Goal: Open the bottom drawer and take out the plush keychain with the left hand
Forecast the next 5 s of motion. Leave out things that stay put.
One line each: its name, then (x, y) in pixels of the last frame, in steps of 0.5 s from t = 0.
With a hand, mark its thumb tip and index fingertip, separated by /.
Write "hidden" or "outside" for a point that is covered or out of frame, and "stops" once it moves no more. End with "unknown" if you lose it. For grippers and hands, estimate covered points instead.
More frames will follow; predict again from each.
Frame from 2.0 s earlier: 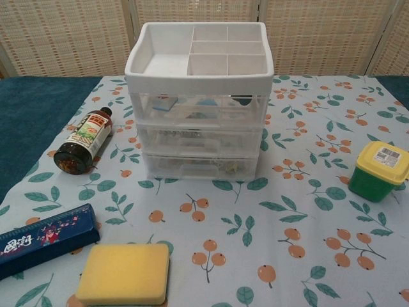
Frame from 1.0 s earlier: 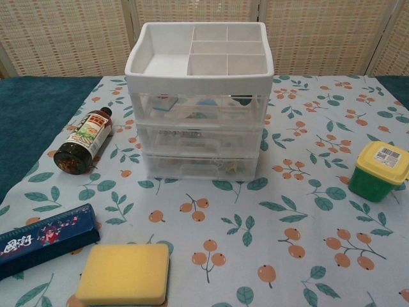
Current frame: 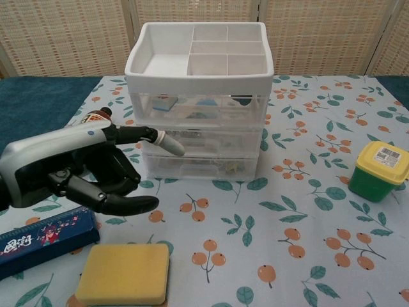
left robot hand: (157, 202)/(182, 153) (190, 194)/(197, 162) (215, 189)/(210, 164) (229, 198)/(216, 177) (235, 191)/(216, 177) (235, 184)/(212, 176) (231, 178)/(207, 174) (227, 173)/(202, 173) (225, 169)/(200, 172) (222, 166)/(198, 172) (221, 163)/(197, 171)

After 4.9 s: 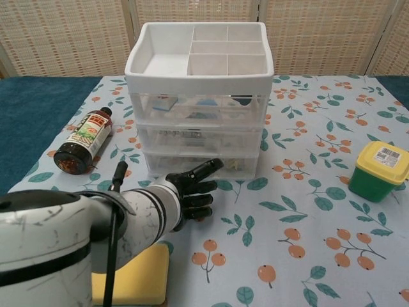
white plastic drawer organizer: (199, 100) (199, 100) (199, 100) (200, 98) (202, 99) (203, 100) (203, 100) (203, 100) (191, 102) stops
clear plastic drawer: (201, 154) (201, 154) (201, 154) (202, 153) (203, 154) (204, 157) (203, 161) (203, 164) (190, 163) stops
beige plush keychain: hidden hidden hidden hidden hidden (191, 153) (190, 156) (190, 159) (184, 157) stops
yellow binder clips: (233, 164) (233, 164) (233, 164) (234, 163) (235, 164) (235, 168) (234, 174) (234, 177) (219, 179) stops
left robot hand: (221, 163)/(197, 171) (220, 163)/(196, 171) (220, 162)/(197, 169) (221, 159)/(197, 167) (220, 161)/(197, 168) (219, 166)/(196, 173) (215, 172)/(193, 179) (210, 175)/(188, 182) (193, 175)/(173, 179) (184, 160)/(168, 148) (177, 166)/(176, 137)

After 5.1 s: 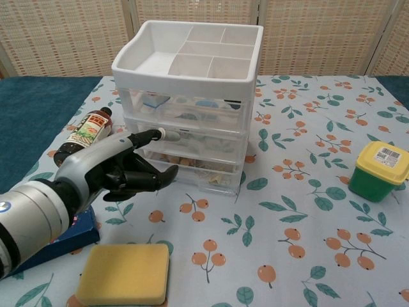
clear plastic drawer: (187, 163) (187, 163) (187, 163) (186, 165) (182, 177) (177, 189) (174, 196) stops
beige plush keychain: (183, 157) (183, 157) (183, 157) (183, 159) (179, 170) (174, 182) (172, 189) stops
yellow binder clips: (216, 179) (216, 179) (216, 179) (216, 182) (213, 194) (210, 210) (209, 219) stops
left robot hand: (176, 168)/(178, 137) (169, 181)/(178, 147) (165, 188)/(177, 155) (165, 194)/(177, 166) (162, 200)/(170, 181) (156, 216)/(164, 199) (152, 219)/(169, 196) (157, 206)/(186, 174) (164, 190)/(195, 158) (165, 190)/(206, 162) (154, 189)/(200, 169)

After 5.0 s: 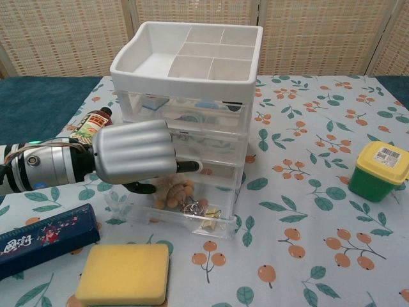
beige plush keychain: (173, 190) (173, 190) (173, 190) (168, 192) (162, 193) (158, 191) (147, 180) (103, 154) (50, 158) (36, 183) (36, 189)
left robot hand: (154, 189)/(200, 169) (146, 191)/(195, 173) (150, 196)/(192, 180) (147, 197)/(186, 181) (138, 201)/(179, 183) (135, 201)/(174, 180) (126, 190)/(158, 162) (83, 165)/(108, 131) (32, 169)/(51, 138) (16, 164)/(42, 113) outside

